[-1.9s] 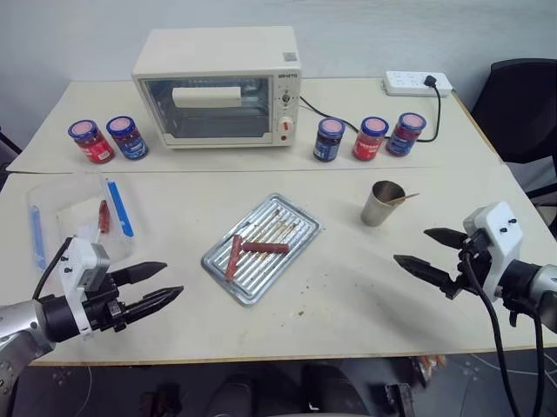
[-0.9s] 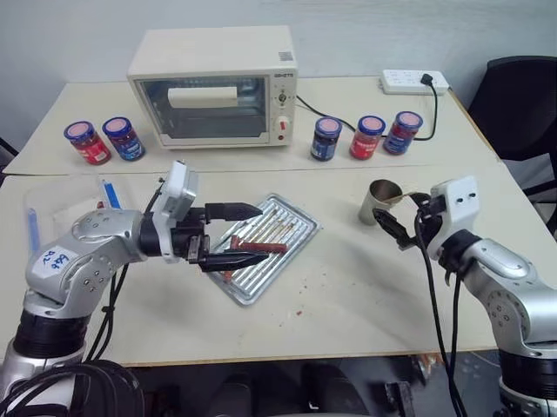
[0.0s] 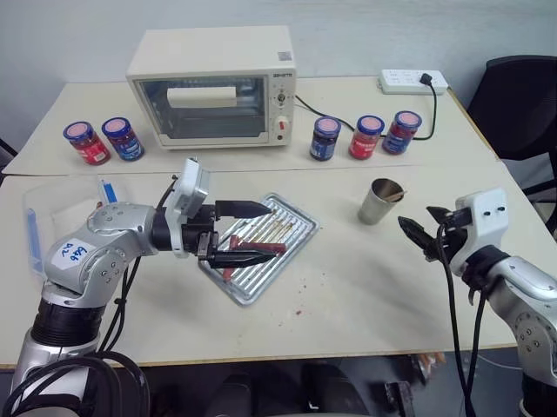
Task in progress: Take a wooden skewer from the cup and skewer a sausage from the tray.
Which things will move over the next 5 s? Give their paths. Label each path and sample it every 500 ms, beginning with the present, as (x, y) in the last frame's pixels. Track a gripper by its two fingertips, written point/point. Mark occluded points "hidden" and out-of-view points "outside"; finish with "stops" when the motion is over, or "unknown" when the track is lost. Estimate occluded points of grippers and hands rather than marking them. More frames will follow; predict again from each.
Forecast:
wooden skewer: (389, 199) (394, 198) (395, 198) (389, 199) (400, 187) (388, 180) (339, 186) (314, 200) (306, 204) (302, 199) (302, 195)
left gripper: (272, 210)/(277, 255) (273, 205)/(279, 249) (275, 204)/(282, 248) (275, 202)/(282, 245) (273, 205)/(280, 248) (270, 205)/(278, 246) (272, 191)/(285, 231) (280, 185)/(292, 219) (290, 184)/(300, 215) (297, 187)/(305, 210) (298, 190)/(303, 207)
right gripper: (426, 207)/(398, 217) (409, 197)/(381, 206) (392, 192)/(375, 200) (384, 189)/(379, 194) (413, 169)/(411, 174) (416, 155)/(416, 160) (370, 165)/(372, 170) (346, 180)/(348, 186) (339, 182)/(341, 189) (337, 177)/(339, 183) (337, 175)/(339, 181)

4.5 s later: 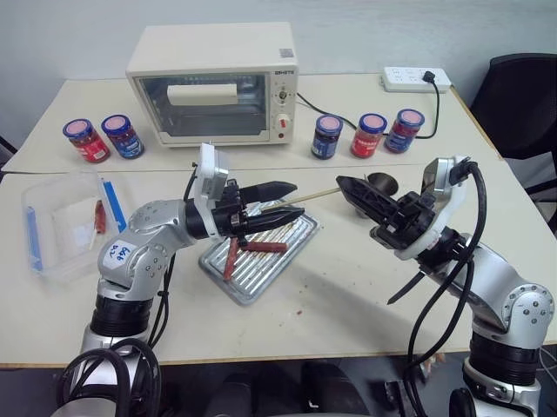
wooden skewer: (302, 199) (302, 195) (303, 196) (298, 193) (261, 198) (207, 227) (183, 240) (183, 235) (187, 230) (204, 227) (231, 222)
red sausage: (263, 247) (263, 247) (263, 247) (263, 247) (260, 247) (258, 248) (258, 248) (257, 248) (257, 248) (274, 242) (281, 214)
left gripper: (297, 187)/(305, 210) (298, 190)/(303, 207) (301, 194)/(304, 202) (295, 191)/(298, 197) (254, 197)/(257, 203) (200, 226)/(202, 232) (177, 239)/(180, 245) (176, 234)/(179, 240) (180, 230)/(182, 236) (198, 225)/(200, 231) (224, 218)/(224, 225)
right gripper: (337, 177)/(339, 183) (337, 175)/(339, 181) (338, 172)/(339, 179) (337, 170)/(337, 179) (337, 187)/(327, 195) (300, 207)/(290, 233) (270, 225)/(263, 255) (261, 238)/(257, 258) (261, 242)/(258, 255) (275, 233)/(272, 243) (311, 222)/(311, 233)

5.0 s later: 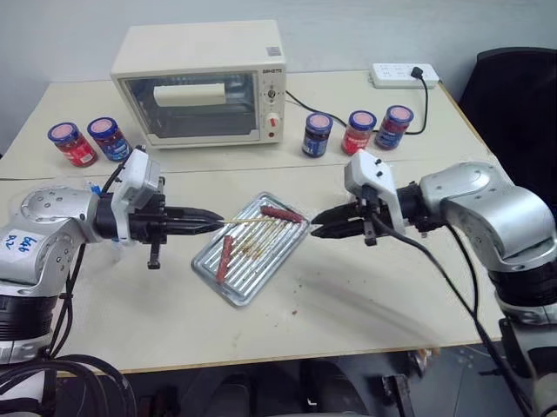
wooden skewer: (231, 222) (195, 216) (195, 214) (196, 212) (196, 209) (209, 212) (236, 221) (250, 223) (253, 222) stops
red sausage: (281, 214) (284, 214) (280, 215) (276, 216) (272, 217) (302, 215) (318, 225) (324, 228) stops
left gripper: (224, 218)/(224, 225) (191, 215)/(192, 221) (190, 213)/(192, 219) (189, 211)/(191, 217) (189, 208)/(191, 215) (203, 208)/(204, 215) (228, 217)/(228, 224) (241, 219)/(241, 226) (244, 218)/(243, 224) stops
right gripper: (311, 222)/(311, 233) (289, 199)/(280, 217) (286, 204)/(278, 220) (282, 209)/(277, 223) (279, 214)/(275, 226) (312, 211)/(309, 223) (330, 221)/(329, 234) (337, 224)/(335, 237) stops

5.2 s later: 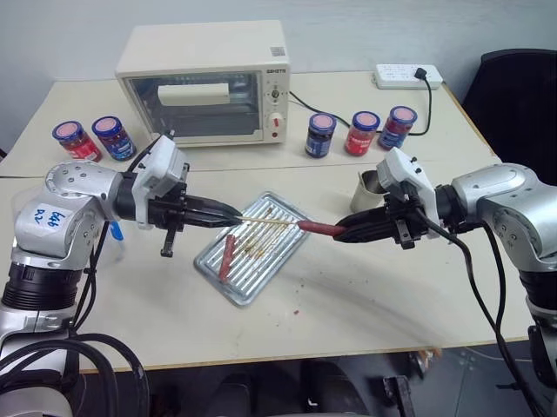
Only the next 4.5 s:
wooden skewer: (252, 219) (252, 218) (252, 217) (252, 216) (250, 220) (247, 224) (232, 229) (162, 227) (91, 225) (75, 235)
red sausage: (322, 228) (321, 228) (321, 227) (320, 226) (314, 228) (307, 231) (290, 230) (203, 218) (116, 205) (84, 210)
left gripper: (242, 215)/(242, 222) (242, 214)/(242, 220) (243, 213)/(242, 219) (243, 212)/(242, 218) (241, 216)/(240, 222) (239, 220)/(238, 227) (225, 226)/(225, 233) (151, 228)/(155, 231) (77, 230)/(85, 230) (25, 230)/(46, 227)
right gripper: (335, 224)/(332, 238) (335, 224)/(332, 237) (334, 223)/(331, 237) (334, 222)/(331, 236) (326, 217)/(325, 235) (319, 212)/(320, 234) (319, 194)/(318, 219) (310, 185)/(307, 216) (301, 176)/(296, 213) (297, 169)/(291, 211)

